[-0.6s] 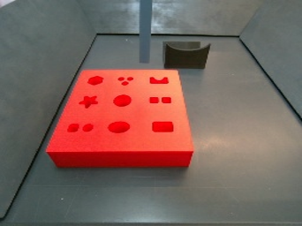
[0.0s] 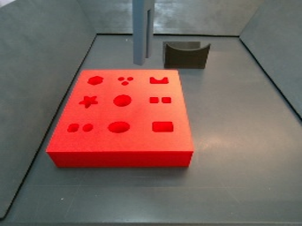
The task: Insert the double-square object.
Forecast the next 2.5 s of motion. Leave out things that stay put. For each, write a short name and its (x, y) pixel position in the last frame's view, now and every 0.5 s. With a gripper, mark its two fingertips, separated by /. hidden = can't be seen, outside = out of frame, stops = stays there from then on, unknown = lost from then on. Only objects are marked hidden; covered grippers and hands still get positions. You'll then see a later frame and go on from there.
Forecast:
blue double-square peg: (143, 8) (141, 12) (140, 17) (145, 29) (156, 50) (163, 62)
robot gripper: outside outside outside outside (158, 35)/(158, 30) (166, 52)/(165, 46)

